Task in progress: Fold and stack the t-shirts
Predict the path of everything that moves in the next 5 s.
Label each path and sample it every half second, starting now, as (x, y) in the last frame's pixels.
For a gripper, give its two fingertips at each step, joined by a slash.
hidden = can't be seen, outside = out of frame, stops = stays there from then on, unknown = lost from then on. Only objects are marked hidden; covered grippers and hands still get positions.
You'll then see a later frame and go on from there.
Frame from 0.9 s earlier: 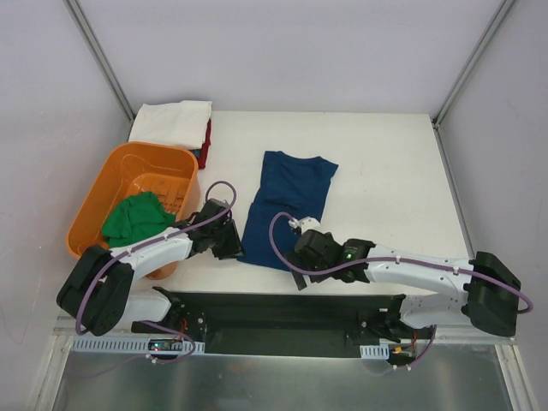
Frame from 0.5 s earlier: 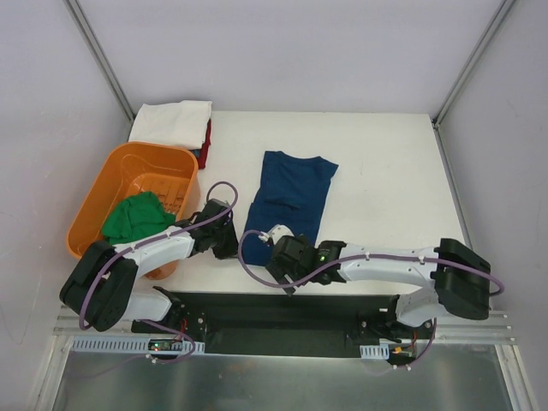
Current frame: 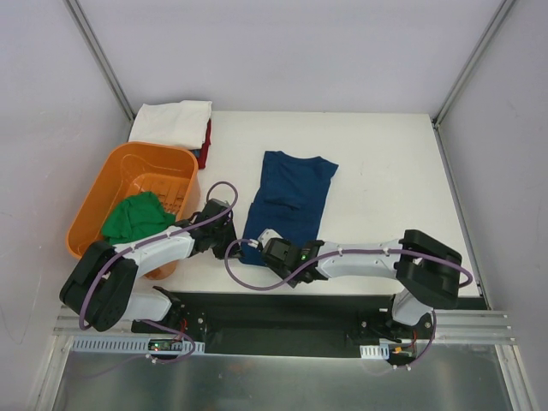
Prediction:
blue t-shirt with cartoon print: (286, 210) (286, 211) (285, 229) (287, 224) (290, 219) (292, 213) (293, 213) (294, 213) (294, 214) (298, 221) (298, 221)
robot's left gripper: (242, 254)/(243, 254) (241, 252)/(241, 252) (231, 250)/(232, 249) (236, 230)/(236, 230) (255, 191)/(255, 191) (270, 171)/(271, 171) (270, 172)/(286, 168) (267, 190)/(292, 185) (270, 220)/(294, 213) (275, 237)/(301, 231) (245, 225)/(272, 215)
robot's right gripper: (291, 275)/(299, 266) (293, 273)/(293, 273) (280, 287)/(280, 287) (296, 258)/(296, 258) (318, 212)/(318, 212) (326, 195)/(326, 195) (328, 192)/(339, 192) (318, 200)/(344, 203) (302, 211)/(323, 220) (308, 195)/(332, 200) (358, 188)/(386, 199)

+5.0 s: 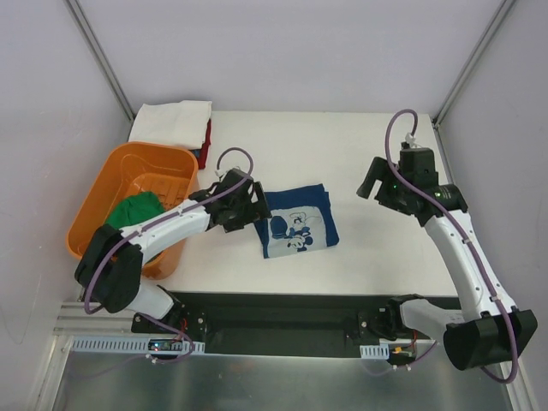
blue t-shirt with cartoon print: (298, 221) (298, 221) (303, 220) (264, 182) (220, 137) (203, 124) (193, 119) (183, 116) (177, 117) (175, 118) (172, 119)
robot's left gripper: (244, 225)/(271, 216) (251, 226)/(275, 219) (277, 219)/(278, 218) (251, 190)/(252, 190) (210, 120)/(212, 120) (196, 94)/(197, 94) (176, 90)/(178, 91) (153, 99)/(155, 100) (132, 89)/(160, 101) (170, 88)/(199, 100) (214, 136)/(244, 139)
robot's right gripper: (359, 192)/(387, 203) (361, 210)/(391, 220) (359, 214)/(388, 220) (364, 216)/(393, 223) (365, 215)/(395, 222) (365, 217)/(394, 224) (367, 219)/(397, 225) (370, 225)/(400, 231) (379, 219)/(411, 226) (377, 214)/(409, 221) (370, 213)/(400, 220)

